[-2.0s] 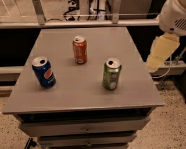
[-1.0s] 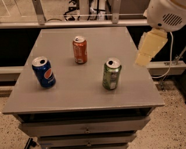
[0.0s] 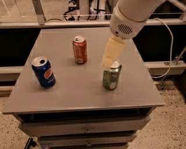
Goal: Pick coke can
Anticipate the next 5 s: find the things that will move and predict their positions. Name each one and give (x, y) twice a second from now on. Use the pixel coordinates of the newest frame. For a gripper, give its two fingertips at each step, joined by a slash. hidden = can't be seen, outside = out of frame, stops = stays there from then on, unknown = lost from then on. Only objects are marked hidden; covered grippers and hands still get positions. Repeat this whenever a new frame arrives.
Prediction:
robot gripper with yellow fingers: (105, 69)/(105, 59) (97, 69)/(98, 59) (90, 69)/(91, 59) (96, 60)/(96, 51) (100, 57)/(100, 49) (100, 58)/(100, 49) (96, 59)/(97, 50) (90, 63)/(91, 53) (84, 66)/(86, 56) (79, 68)/(81, 56) (78, 63)/(81, 53)

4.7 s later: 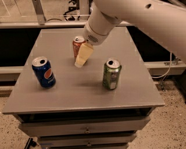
red coke can: (80, 50) (80, 50) (80, 50) (80, 50) (80, 50) (80, 50) (80, 50) (80, 50) (81, 49) (82, 48) (84, 46)
robot gripper with yellow fingers: (78, 66)/(81, 55) (78, 62)/(81, 51) (79, 60)/(82, 49) (79, 59)/(82, 48) (77, 59)/(81, 49) (75, 62)/(79, 50) (73, 64)/(77, 52) (73, 61)/(77, 50) (75, 58)/(79, 48) (76, 55)/(80, 46) (78, 53)/(81, 44)

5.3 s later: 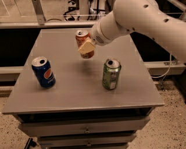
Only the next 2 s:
red coke can: (85, 44) (85, 42) (84, 41) (81, 35) (77, 26)
robot gripper with yellow fingers: (79, 52)/(82, 42) (79, 51)/(81, 40) (78, 50)/(80, 38) (74, 46)/(77, 32) (69, 39)/(72, 23)

